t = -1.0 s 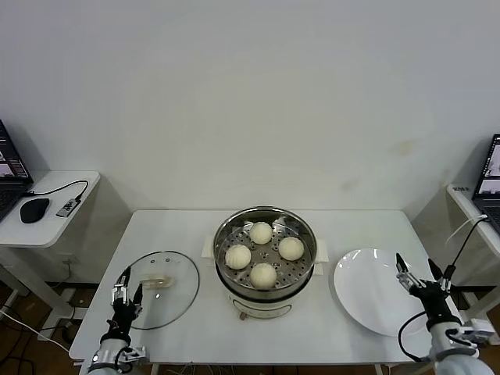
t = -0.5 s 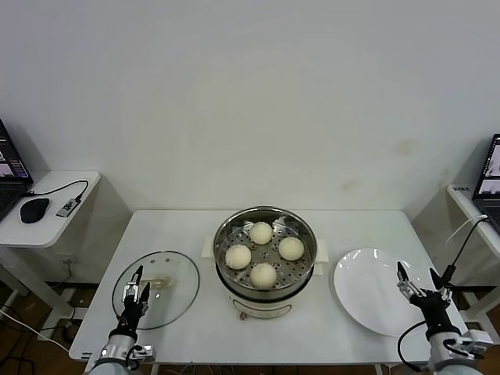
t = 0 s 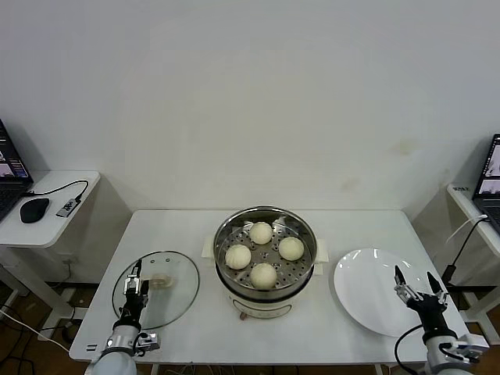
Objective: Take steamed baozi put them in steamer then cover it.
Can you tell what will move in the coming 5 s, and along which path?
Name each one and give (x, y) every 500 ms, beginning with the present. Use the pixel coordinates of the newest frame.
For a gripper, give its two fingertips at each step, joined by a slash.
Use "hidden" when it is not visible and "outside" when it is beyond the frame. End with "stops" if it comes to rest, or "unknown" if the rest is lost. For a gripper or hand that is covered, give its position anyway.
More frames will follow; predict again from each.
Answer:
glass lid with cream handle: (156, 290) (156, 288) (155, 287) (154, 286) (152, 286) (142, 279) (131, 263) (149, 244) (201, 229) (255, 230) (269, 239)
robot's left gripper: (141, 259)/(149, 276) (140, 255)/(149, 272) (139, 253)/(148, 269) (143, 260)/(147, 268) (143, 263)/(144, 264) (133, 254)/(134, 256) (117, 237)/(119, 239) (132, 215)/(133, 217) (183, 198)/(184, 201) (240, 197)/(241, 200) (260, 205)/(261, 208)

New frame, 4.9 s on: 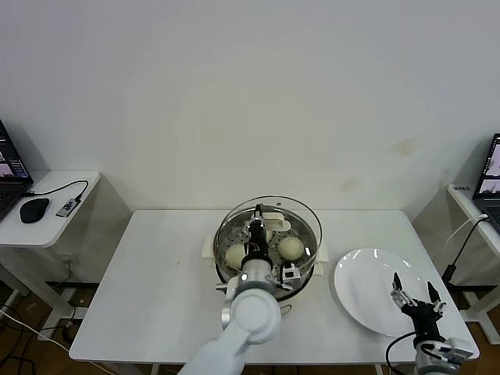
glass lid with cream handle: (270, 237) (266, 244) (265, 247) stops
robot's left gripper: (259, 204)/(260, 206) (260, 210)/(260, 213) (258, 214)/(259, 217) (259, 215)/(259, 218) (259, 218)/(260, 222) (255, 214)/(260, 232) (242, 214)/(256, 239) (201, 209)/(231, 230) (152, 261)/(186, 271) (142, 298)/(176, 306) (142, 307)/(177, 314)
robot's right gripper: (427, 282)/(396, 273) (427, 282)/(396, 273) (427, 283)/(396, 273) (427, 285)/(395, 275) (427, 285)/(395, 275) (426, 285)/(394, 276) (425, 286)/(394, 277) (410, 286)/(378, 282) (395, 295)/(363, 294) (391, 303)/(359, 303) (392, 305)/(359, 306)

